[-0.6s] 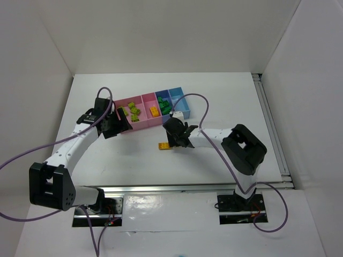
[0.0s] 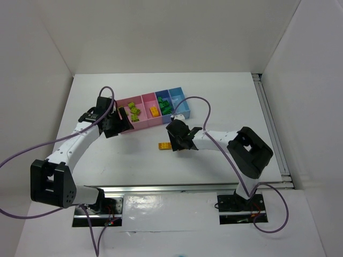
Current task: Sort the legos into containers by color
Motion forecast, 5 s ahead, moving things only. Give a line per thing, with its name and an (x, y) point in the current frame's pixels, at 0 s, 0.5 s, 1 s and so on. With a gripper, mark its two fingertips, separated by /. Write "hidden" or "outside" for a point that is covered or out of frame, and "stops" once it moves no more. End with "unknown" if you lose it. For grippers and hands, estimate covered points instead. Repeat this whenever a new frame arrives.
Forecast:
long yellow lego brick: (165, 146) (165, 146) (165, 146) (165, 146) (165, 146) (165, 146) (165, 146) hidden hidden (153, 103) (153, 103)
robot's left gripper: (118, 134)/(131, 128) (118, 134)/(131, 128) (118, 136)/(131, 130) (114, 135)/(128, 129) (115, 135)/(129, 129) (117, 133)/(130, 128) (117, 134)/(130, 128) (116, 135)/(129, 129) (110, 136)/(123, 130) (109, 136)/(123, 130) (111, 134)/(125, 128)
robot's right gripper: (176, 146)/(185, 144) (177, 147)/(182, 145) (153, 108)/(158, 106) (154, 99)/(164, 97) (163, 131)/(177, 127) (165, 151)/(176, 143) (161, 145)/(168, 140) (159, 130)/(164, 127) (147, 97)/(156, 94) (171, 108)/(178, 107) (175, 133)/(188, 136)

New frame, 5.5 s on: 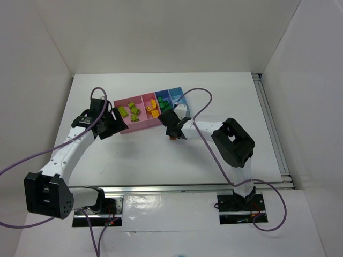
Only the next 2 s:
brown lego brick: (175, 134) hidden hidden (179, 101) (179, 101)
robot's right gripper: (172, 131)/(177, 132) (179, 120)/(185, 121) (179, 96)/(186, 96) (200, 99)/(216, 104) (224, 125)/(239, 132)

